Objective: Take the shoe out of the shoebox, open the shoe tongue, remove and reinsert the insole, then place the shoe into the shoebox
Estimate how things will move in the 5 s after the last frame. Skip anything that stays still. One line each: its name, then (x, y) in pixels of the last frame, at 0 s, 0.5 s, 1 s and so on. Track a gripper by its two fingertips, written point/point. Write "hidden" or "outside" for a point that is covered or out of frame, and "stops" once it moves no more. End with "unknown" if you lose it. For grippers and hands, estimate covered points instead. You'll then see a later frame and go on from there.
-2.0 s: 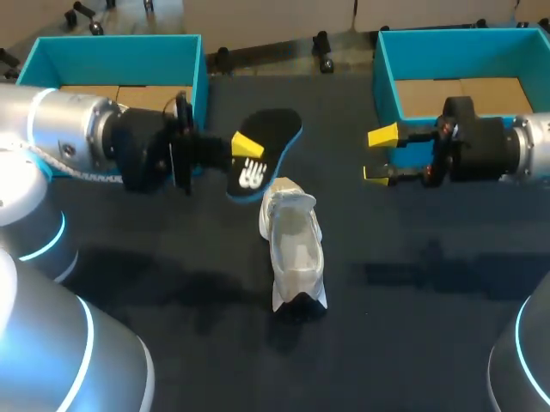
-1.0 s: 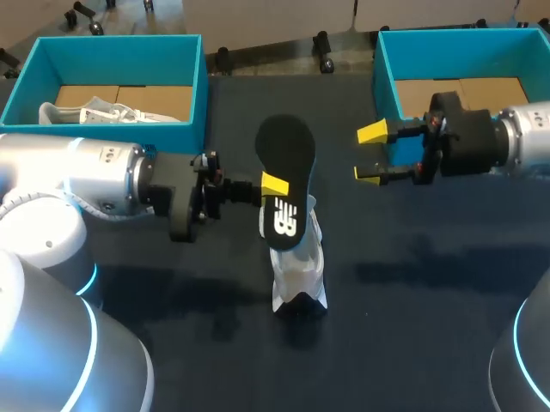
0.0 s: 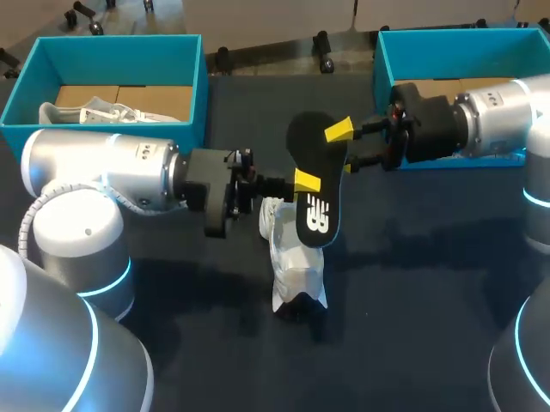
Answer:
black and blue insole: (317, 176) (321, 164) (325, 166) (330, 173) (330, 184) (327, 187) stops
robot's left gripper: (319, 187)/(319, 189) (325, 182)/(325, 183) (326, 175)/(324, 189) (313, 158)/(298, 191) (304, 146)/(276, 176) (308, 128)/(268, 154) (314, 124)/(264, 143) (331, 115)/(276, 135) (342, 111)/(284, 128) (354, 112)/(294, 122) (358, 114)/(299, 120)
robot's right gripper: (326, 138)/(326, 163) (325, 147)/(325, 152) (327, 151)/(327, 153) (333, 159)/(333, 160) (333, 171)/(333, 172) (330, 173)/(330, 174) stops

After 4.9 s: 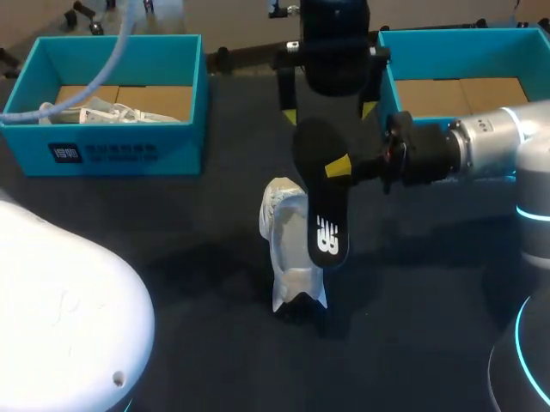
black and blue insole: (324, 190) (325, 190) (326, 189) (330, 188) (335, 188) (337, 189) (340, 190) (342, 189) (340, 184) (331, 181) (321, 183)
robot's left gripper: (357, 114)/(298, 120) (360, 111)/(301, 117) (359, 107)/(299, 115) (344, 103)/(284, 119) (325, 98)/(270, 123) (301, 108)/(256, 136) (279, 112)/(245, 147) (274, 118)/(244, 155) (276, 134)/(254, 171) (288, 137)/(273, 176) (303, 135)/(293, 177)
robot's right gripper: (326, 174)/(326, 176) (327, 174)/(327, 176) (328, 174)/(328, 176) (334, 173)/(334, 175) (338, 173)/(338, 174) (343, 173)/(343, 175) (345, 172)/(345, 174) (345, 173)/(345, 174) (345, 167)/(346, 169) (335, 164)/(335, 165) (325, 166)/(325, 168)

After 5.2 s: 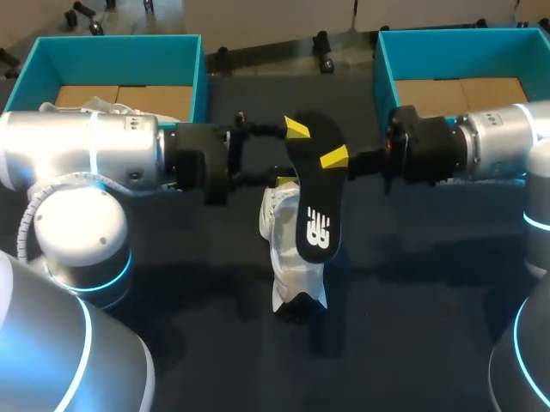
black and blue insole: (317, 184) (314, 185) (313, 186) (313, 187) (311, 187) (307, 187) (303, 186) (298, 182) (295, 176) (291, 170) (279, 160)
robot's left gripper: (308, 135)/(300, 172) (317, 139)/(312, 162) (322, 144)/(318, 162) (318, 150)/(315, 162) (316, 156)/(315, 159) (315, 159)/(314, 162) (307, 160)/(307, 163) (306, 157)/(305, 160) (306, 156)/(306, 160) (303, 149)/(303, 153) (294, 152)/(294, 156)
robot's right gripper: (321, 166)/(321, 168) (318, 166)/(318, 168) (317, 166)/(317, 168) (317, 166)/(317, 167) (316, 166)/(316, 167) (321, 162)/(325, 187) (349, 158)/(363, 182) (359, 166)/(384, 181) (359, 169)/(385, 181) (369, 187)/(392, 170) (372, 188)/(389, 167)

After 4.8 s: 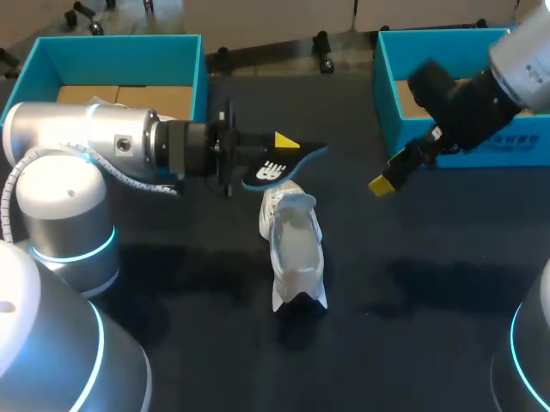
black and blue insole: (286, 163) (267, 155) (258, 173) (262, 189) (266, 204) (275, 217) (289, 227) (296, 237) (302, 233) (301, 237) (300, 243)
robot's left gripper: (299, 149)/(299, 152) (279, 152)/(279, 156) (270, 173)/(270, 177) (274, 191)/(274, 195) (274, 209)/(274, 212) (280, 219)/(280, 223) (291, 230)/(292, 233) (298, 238)/(299, 242) (303, 236)/(304, 240) (300, 241)/(301, 244) (304, 245)/(304, 248)
robot's right gripper: (375, 192)/(392, 169) (375, 190)/(386, 159) (377, 206)/(379, 166) (378, 218)/(372, 172) (363, 228)/(355, 184) (367, 232)/(360, 189) stops

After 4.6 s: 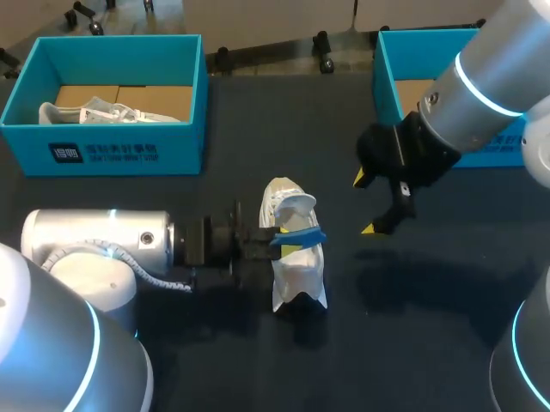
black and blue insole: (300, 238) (300, 245) (299, 252) (300, 258) (300, 254) (299, 253) (299, 250) (297, 242) (297, 245) (298, 240) (296, 236)
robot's left gripper: (301, 242)/(301, 245) (305, 246)/(305, 250) (302, 251)/(302, 254) (303, 253)/(303, 256) (301, 245)/(301, 248) (301, 246)/(301, 249) (306, 232)/(307, 249) (305, 238)/(305, 243) (301, 248)/(301, 251) (305, 239)/(305, 242) (309, 228)/(308, 244)

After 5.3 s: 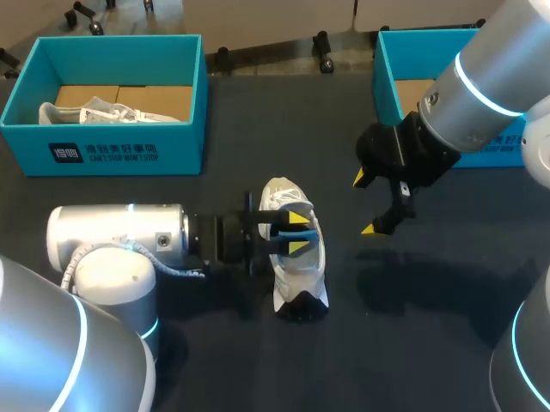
robot's left gripper: (308, 223)/(308, 240) (297, 234)/(297, 249) (295, 249)/(295, 252) (299, 244)/(299, 246) (304, 231)/(302, 246) (296, 246)/(296, 250) (299, 250)/(298, 253) (302, 240)/(300, 250) (298, 235)/(297, 249) (293, 251)/(293, 253) (291, 248)/(290, 250)

